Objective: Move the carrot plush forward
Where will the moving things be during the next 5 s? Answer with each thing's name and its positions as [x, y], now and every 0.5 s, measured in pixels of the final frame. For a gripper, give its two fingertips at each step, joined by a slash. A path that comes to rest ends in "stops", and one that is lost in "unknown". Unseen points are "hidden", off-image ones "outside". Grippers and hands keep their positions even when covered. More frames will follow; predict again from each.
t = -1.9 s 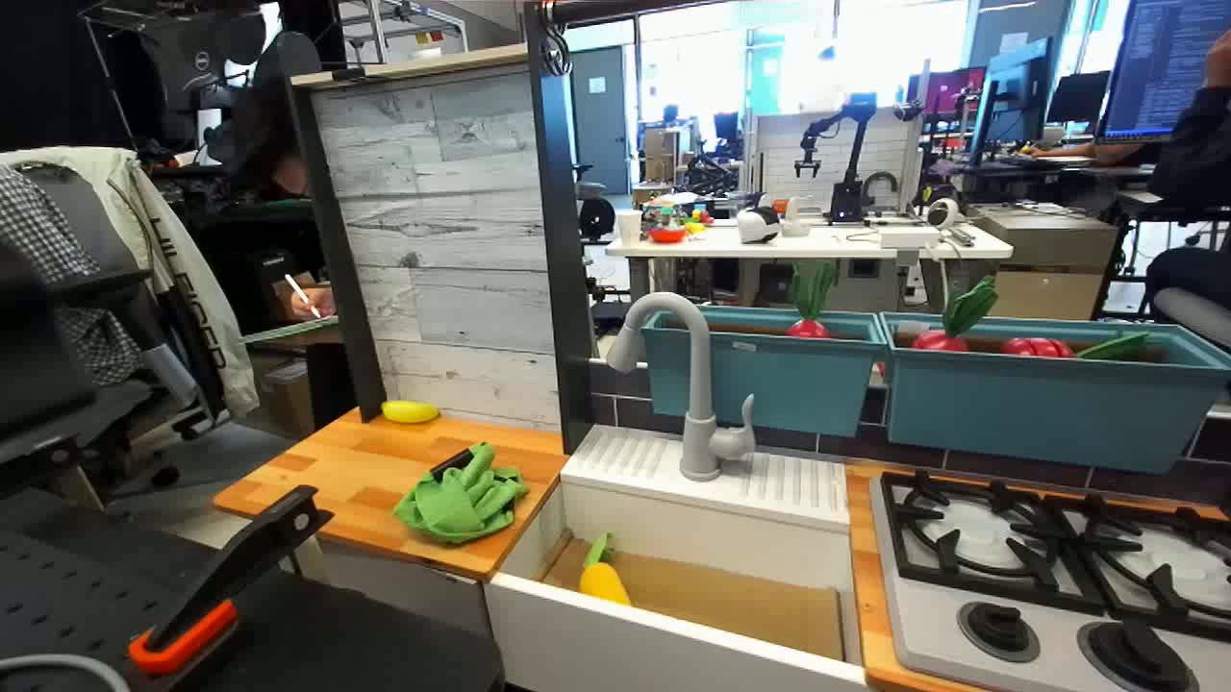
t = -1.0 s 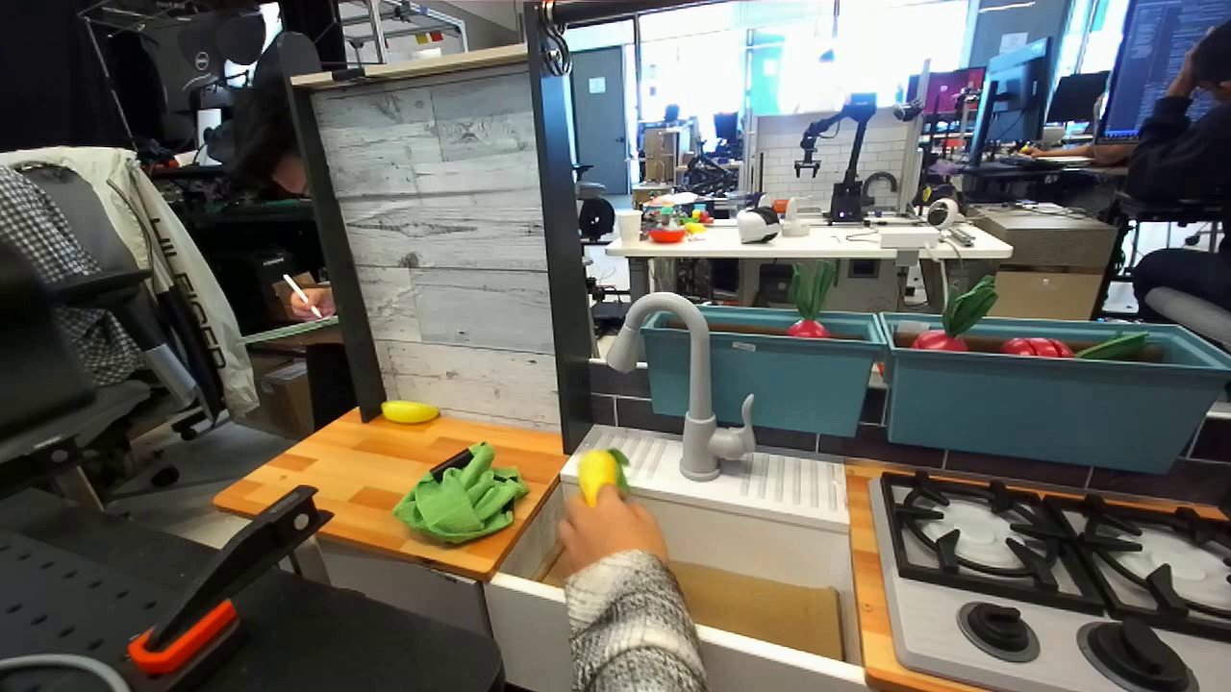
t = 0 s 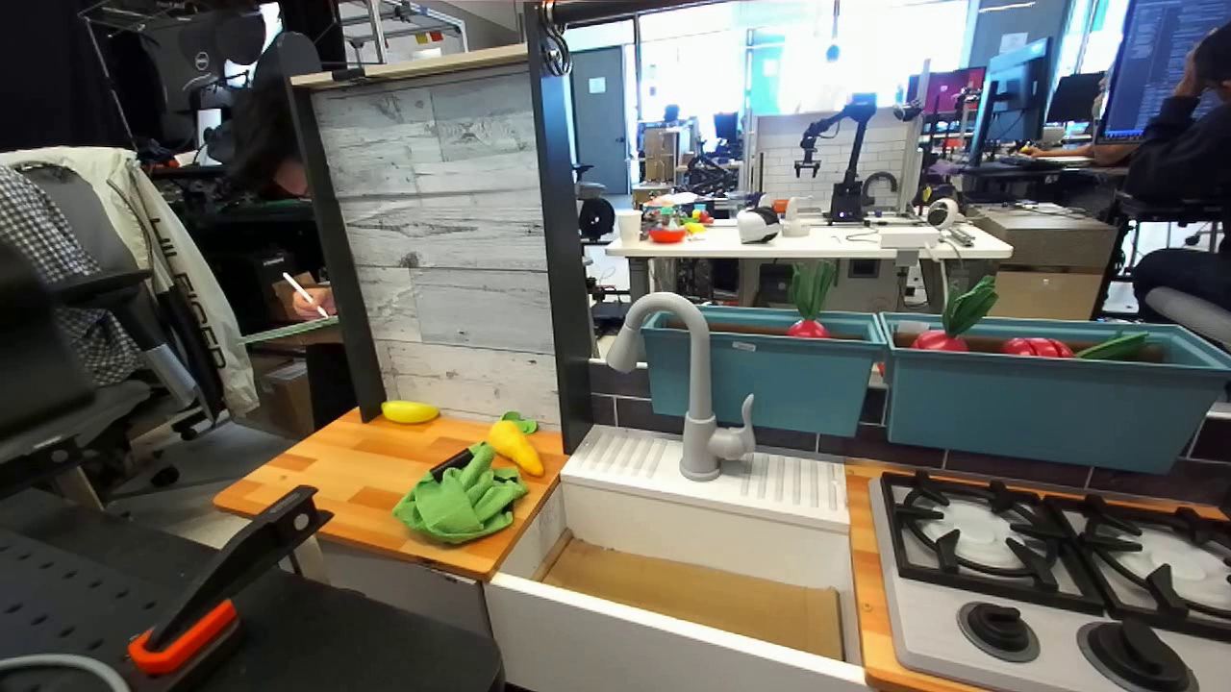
gripper: outside outside outside outside [166, 168]/[128, 175] [221, 197]/[180, 200] [264, 233]/[211, 232] [355, 291]/[289, 284] [429, 343]/[362, 333] [468, 407]/[401, 398] [519, 425]/[452, 421]

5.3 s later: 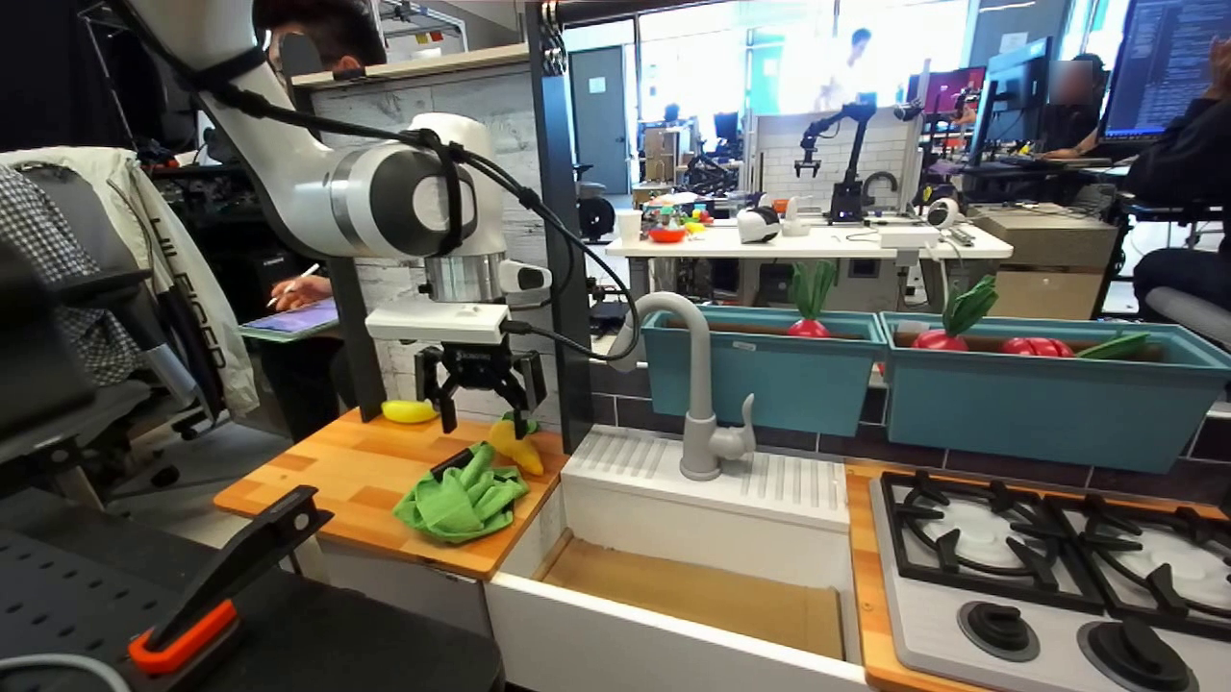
yellow-orange carrot plush: [516, 444] [516, 444] [517, 442] [519, 438] [521, 434] [512, 413] [470, 358] [422, 342] [389, 362] [354, 385] [326, 430]
gripper: [519, 436]/[454, 432] [526, 449]/[463, 447] [537, 439]/[478, 443] [526, 453]/[496, 455] [520, 454]/[515, 454] [511, 435]/[507, 435] [469, 373]/[466, 373] [419, 360]/[415, 360] [393, 370]/[389, 369] [353, 395]/[348, 394] [319, 443]/[315, 442]

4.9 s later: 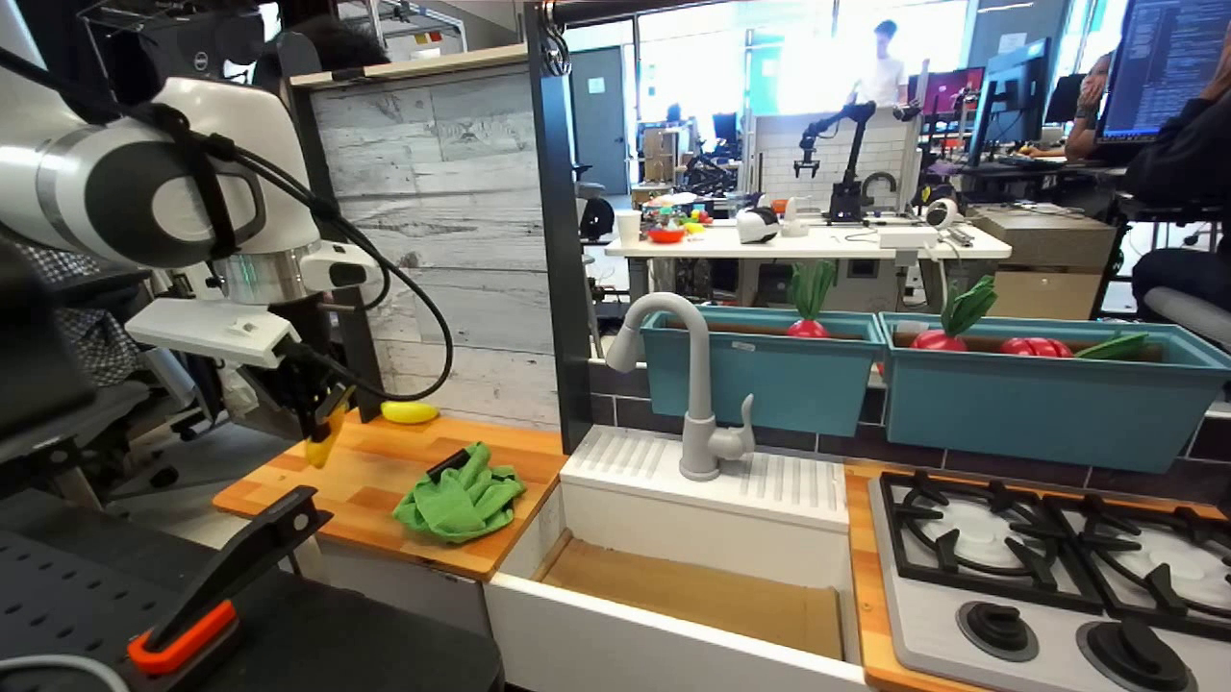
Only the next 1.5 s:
yellow-orange carrot plush: [325, 425] [328, 465] [339, 477] [348, 481]
gripper: [321, 436]/[317, 435] [316, 485]/[311, 484] [343, 491]/[334, 489] [375, 483]/[332, 472]

